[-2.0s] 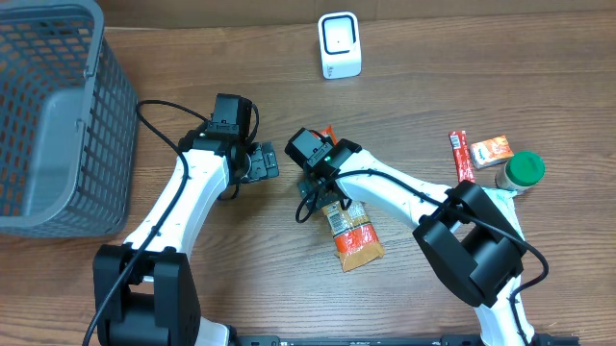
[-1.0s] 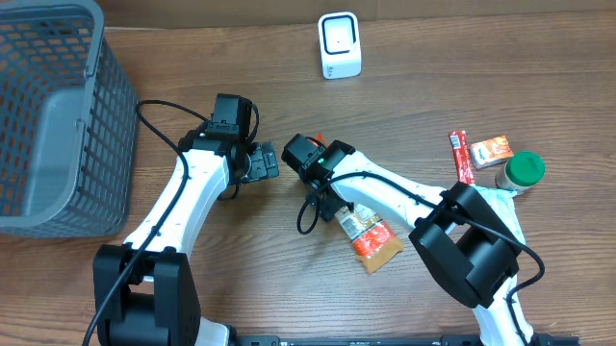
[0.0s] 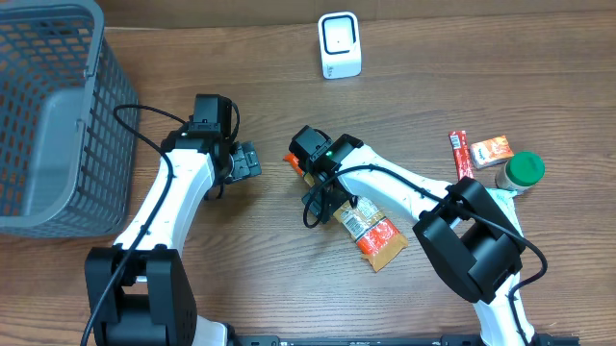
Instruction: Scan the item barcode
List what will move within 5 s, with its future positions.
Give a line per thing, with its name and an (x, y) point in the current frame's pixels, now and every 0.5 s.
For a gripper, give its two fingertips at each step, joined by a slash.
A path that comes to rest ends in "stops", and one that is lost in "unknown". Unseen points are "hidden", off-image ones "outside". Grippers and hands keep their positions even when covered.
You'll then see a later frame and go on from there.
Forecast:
spaghetti pack with orange ends: (344, 203) (342, 205) (340, 204) (344, 196) (347, 182) (351, 167) (350, 131) (346, 81) (342, 31) (331, 20) (320, 17)
robot's left gripper: (205, 181)/(248, 167) (205, 181)/(248, 167) (205, 181)/(248, 167) (205, 181)/(247, 167) (187, 182)/(232, 170) (182, 162)/(227, 153) stops
robot's right gripper: (323, 211)/(354, 183) (330, 207)/(348, 191) (332, 202)/(343, 191) (341, 192)/(349, 180) (340, 188)/(348, 177) (341, 180)/(350, 172) (365, 138)/(374, 131) (376, 32)/(388, 25) (339, 26)/(345, 18) outside (309, 11)/(310, 4)

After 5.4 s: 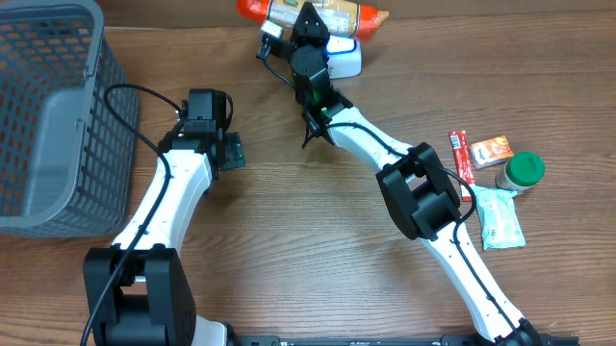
spaghetti pack with orange ends: (311, 14) (308, 17) (310, 10) (322, 29) (405, 95) (424, 130) (423, 156) (421, 181) (421, 186) stops
robot's right gripper: (308, 10)/(311, 4) (305, 15)/(308, 9) (307, 4)/outside (316, 27)/(320, 21) (410, 79)/(420, 74) (414, 157)/(423, 155) (412, 174)/(426, 170) (398, 173)/(439, 164) (395, 169)/(439, 162) (395, 169)/(439, 162) (395, 157)/(441, 150)

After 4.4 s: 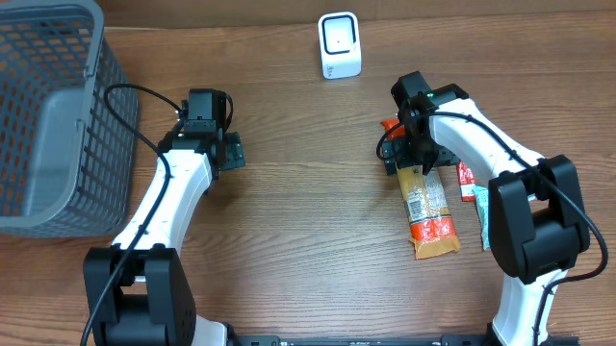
robot's right gripper: (395, 169)/(439, 162) (395, 164)/(439, 157) (408, 124)/(461, 118) (461, 113)/(528, 107) (549, 179)/outside (548, 184)/outside (495, 188)/(554, 177) (466, 197)/(515, 192) stops

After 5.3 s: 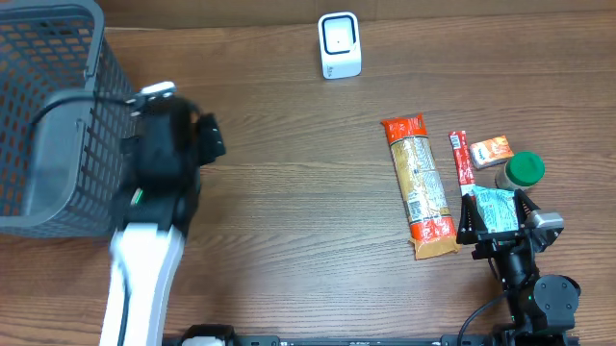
robot's left gripper: (149, 141)/(201, 123) (88, 168)/(152, 139) (108, 232)/(170, 207) (124, 274)/(183, 251) (123, 209)/(178, 186) (163, 196)/(214, 187) (188, 206)/(237, 201) (194, 204)/(244, 204) stops

